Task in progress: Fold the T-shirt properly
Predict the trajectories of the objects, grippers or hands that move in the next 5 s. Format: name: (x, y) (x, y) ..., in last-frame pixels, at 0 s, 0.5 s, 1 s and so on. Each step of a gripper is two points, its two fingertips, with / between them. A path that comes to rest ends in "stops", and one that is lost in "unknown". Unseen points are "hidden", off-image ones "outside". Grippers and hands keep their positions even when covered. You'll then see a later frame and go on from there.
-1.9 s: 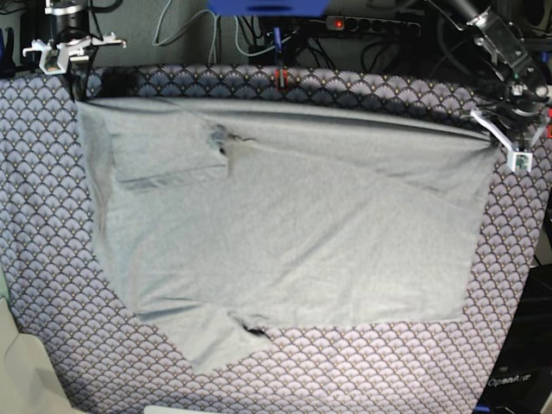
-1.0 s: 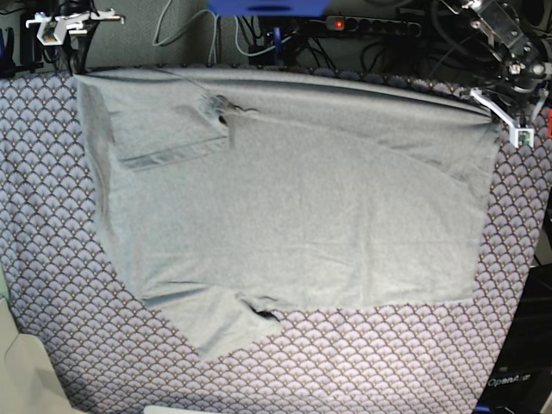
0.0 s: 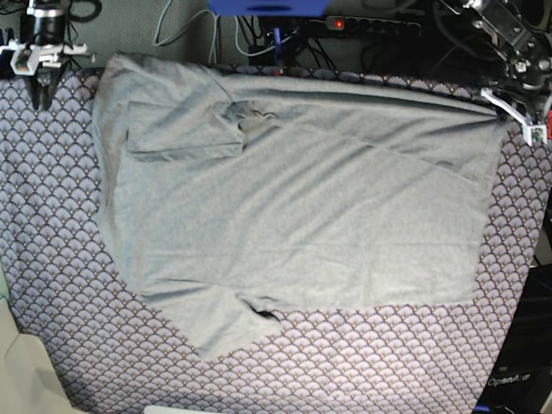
robot's left gripper: (520, 117)/(505, 118) (529, 130)/(513, 132) (512, 124)/(496, 124) (533, 133)/(517, 135) (516, 173)/(501, 175) (501, 178)/(485, 179) (494, 175)/(478, 176) (494, 168)/(478, 169) (494, 168)/(478, 168) (499, 171)/(483, 172) (499, 171)/(483, 172)
robot's right gripper: (46, 112)/(38, 111) (45, 138)/(37, 136) (29, 141)/(22, 138) (47, 156)/(40, 154) (77, 159)/(69, 159) (110, 161)/(95, 163) (124, 149)/(108, 153) (142, 152)/(126, 156) (154, 148)/(139, 153) (153, 157)/(138, 162) (139, 156)/(124, 160)

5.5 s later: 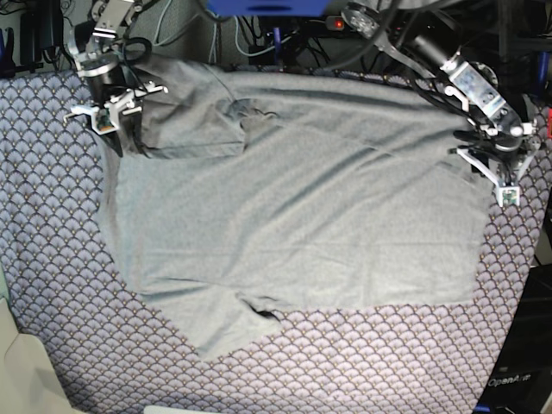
robot's left gripper: (499, 171)/(483, 172) (499, 171)/(483, 172) (499, 171)/(483, 172) (499, 172)/(483, 173) (520, 181)/(493, 183) (522, 195)/(493, 198) (496, 265)/(466, 267) (477, 296)/(449, 296) (474, 279)/(448, 283) (488, 278)/(462, 283) (476, 266)/(451, 272)
robot's right gripper: (141, 147)/(126, 151) (149, 148)/(147, 148) (141, 170)/(139, 171) (120, 184)/(119, 184) (112, 178)/(107, 179) (90, 220)/(84, 220) (107, 299)/(102, 299) (152, 283)/(147, 284) (144, 298)/(140, 299) (145, 271)/(141, 272) (129, 259)/(125, 260)

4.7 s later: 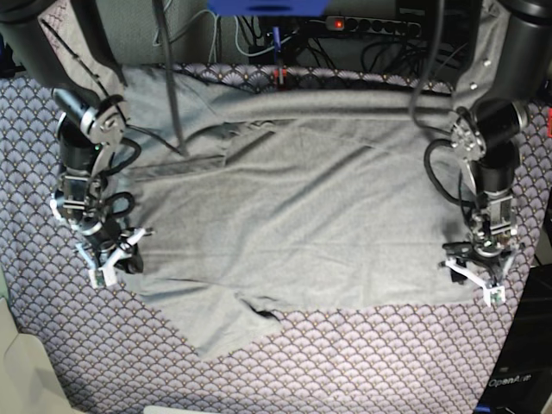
grey T-shirt: (288, 204) (288, 204) (288, 204) (288, 204) (288, 204) (288, 204) (288, 204) (288, 204) (287, 200) (286, 194) (285, 185)
robot's left gripper: (485, 273)/(459, 279) (477, 266)/(451, 272) (462, 269)/(460, 269) (462, 269)/(461, 270) (462, 270)/(461, 270) (462, 270)/(461, 270) (462, 269)/(461, 270) (462, 269)/(461, 270) (461, 268)/(460, 269) (468, 280)/(467, 280) (484, 254)/(483, 254)
robot's right gripper: (141, 268)/(136, 269) (132, 269)/(127, 271) (133, 259)/(128, 260) (132, 271)/(127, 272) (124, 289)/(120, 289) (128, 284)/(104, 288) (143, 271)/(120, 273) (133, 272)/(131, 272) (115, 264)/(113, 265) (122, 261)/(120, 262) (108, 252)/(106, 252)

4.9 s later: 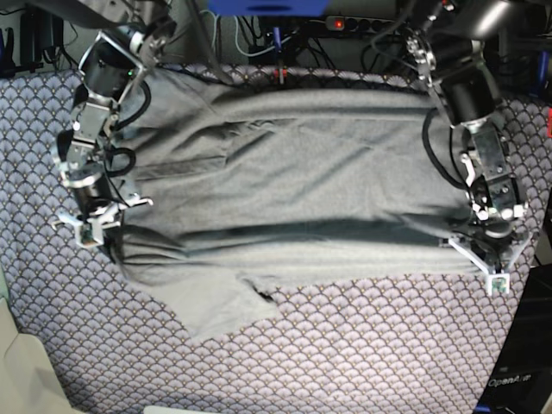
grey T-shirt: (285, 190) (284, 166) (276, 147) (277, 141) (276, 138) stops
robot's left gripper: (483, 264)/(482, 264) (492, 235)/(491, 235) (483, 196)/(482, 196) (480, 159)/(479, 159) (474, 151)/(473, 151) (477, 151)/(476, 150) (485, 153)/(471, 151) (489, 159)/(470, 155) (491, 161)/(472, 157) (490, 159)/(471, 155) (485, 158)/(466, 155)
robot's right gripper: (120, 260)/(118, 260) (93, 210)/(91, 210) (84, 169)/(82, 169) (92, 137)/(90, 138) (88, 109)/(86, 110) (91, 94)/(89, 95) (93, 94)/(83, 96) (49, 113)/(38, 113) (31, 173)/(20, 171) (59, 205)/(48, 203) (150, 196)/(138, 199)

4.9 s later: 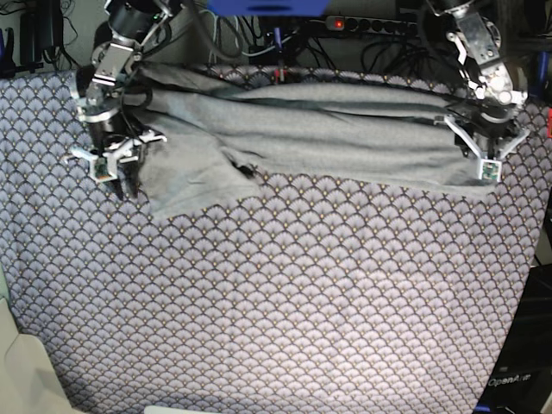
robot's right gripper: (140, 196)/(128, 198) (167, 189)/(156, 194) (163, 186)/(152, 192) (151, 203)/(140, 210) (172, 206)/(163, 215) (165, 198)/(153, 212) (170, 196)/(158, 210) (170, 195)/(158, 207) (172, 190)/(159, 202) (177, 188)/(163, 199) (174, 192)/(173, 193)

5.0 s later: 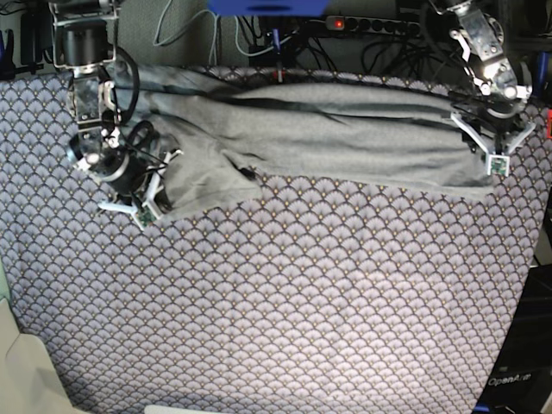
grey T-shirt: (276, 137) (276, 136) (276, 135) (276, 138) (276, 140) (277, 140) (276, 135) (276, 135) (278, 133) (280, 130) (282, 127)
robot's right gripper: (174, 192)/(173, 193) (158, 190)/(157, 191) (159, 186)/(142, 203) (166, 196)/(149, 210) (178, 191)/(164, 205) (178, 196)/(177, 197) (140, 194)/(138, 195) (149, 204)/(147, 205) (162, 166)/(161, 167) (149, 130)/(147, 132) (157, 84)/(155, 85)

